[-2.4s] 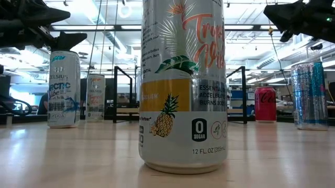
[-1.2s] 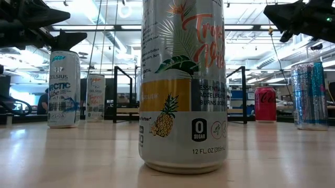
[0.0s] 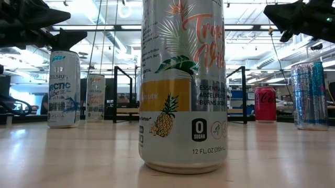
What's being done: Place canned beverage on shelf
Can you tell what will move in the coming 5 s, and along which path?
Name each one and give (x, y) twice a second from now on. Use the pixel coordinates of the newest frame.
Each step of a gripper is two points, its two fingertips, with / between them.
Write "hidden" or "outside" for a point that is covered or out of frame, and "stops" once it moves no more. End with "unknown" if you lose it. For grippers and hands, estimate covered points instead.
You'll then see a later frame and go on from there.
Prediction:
robot's left gripper: (86, 34)/(70, 16) (86, 35)/(70, 18) (86, 33)/(70, 19) (86, 33)/(70, 19) (86, 33)/(70, 19) (86, 34)/(70, 18) (86, 34)/(70, 18) (86, 33)/(70, 19) (86, 33)/(70, 19) (87, 41)/(73, 25) (88, 28)/(77, 12)
robot's right gripper: (264, 5)/(263, 9) (265, 4)/(263, 8) (264, 6)/(263, 9) (261, 12)/(261, 17) (261, 12)/(261, 18) (264, 6)/(262, 12) (264, 3)/(261, 16) (265, 2)/(262, 15) outside/(264, 12) (263, 5)/(259, 21) (258, 21)/(266, 29)

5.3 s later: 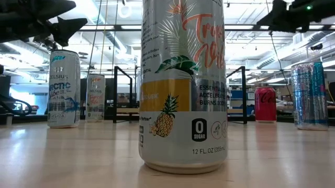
red Coca-Cola can: (265, 104) (265, 104) (265, 104) (265, 105) (264, 105) (260, 99) (247, 71) (225, 47) hidden hidden hidden
robot's left gripper: (87, 21)/(76, 5) (89, 21)/(82, 6) (89, 24)/(83, 10) (90, 26)/(83, 11) (90, 27)/(83, 12) (90, 27)/(83, 12) (90, 27)/(84, 12) (90, 27)/(83, 12) (90, 29)/(84, 14) (91, 30)/(84, 16) (91, 32)/(85, 18)
robot's right gripper: (256, 23)/(268, 26) (244, 37)/(258, 39) (251, 69)/(267, 69) (256, 85)/(271, 83) (257, 95)/(271, 93) (257, 93)/(269, 92) (243, 56)/(255, 58) (220, 36)/(230, 40) (208, 62)/(218, 64) (208, 75)/(216, 75) (206, 80)/(215, 80)

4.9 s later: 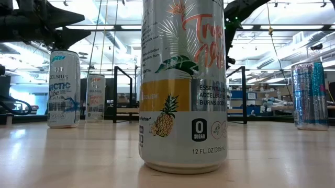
robot's right gripper: (206, 78)/(215, 78) (206, 84)/(215, 84) (206, 83)/(217, 84) (203, 71)/(214, 73) (197, 70)/(209, 71) (203, 74)/(213, 74) (210, 81)/(220, 79) (209, 80)/(219, 78) (206, 58)/(215, 60) (205, 47)/(212, 52) (205, 47)/(212, 52)

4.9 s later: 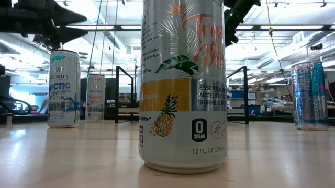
white Celsius can with orange lettering: (95, 98) (95, 98) (95, 98) (95, 98) (95, 98) (97, 89) (100, 73) (103, 58) hidden hidden hidden
robot's left gripper: (88, 33)/(87, 20) (90, 40)/(90, 28) (92, 50)/(101, 41) (96, 59)/(105, 54) (95, 72)/(106, 67) (95, 84)/(106, 82) (96, 85)/(104, 83) (102, 57)/(111, 52) (109, 22)/(117, 16) (140, 40)/(147, 35) (148, 67)/(155, 64)

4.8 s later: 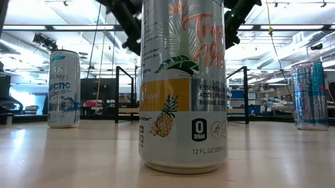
robot's left gripper: (147, 59)/(154, 56) (145, 75)/(153, 73) (144, 76)/(152, 73) (143, 76)/(151, 74) (143, 69)/(152, 66) (145, 49)/(153, 44) (134, 44)/(140, 37) (139, 32)/(144, 20) (146, 19)/(148, 3) stops
robot's right gripper: (207, 49)/(215, 53) (209, 50)/(216, 54) (210, 50)/(217, 55) (210, 50)/(217, 55) (210, 50)/(217, 55) (214, 41)/(218, 51) (246, 20)/(251, 31) (277, 42)/(276, 50) (297, 42)/(290, 58) (303, 42)/(294, 57) (307, 56)/(299, 66)

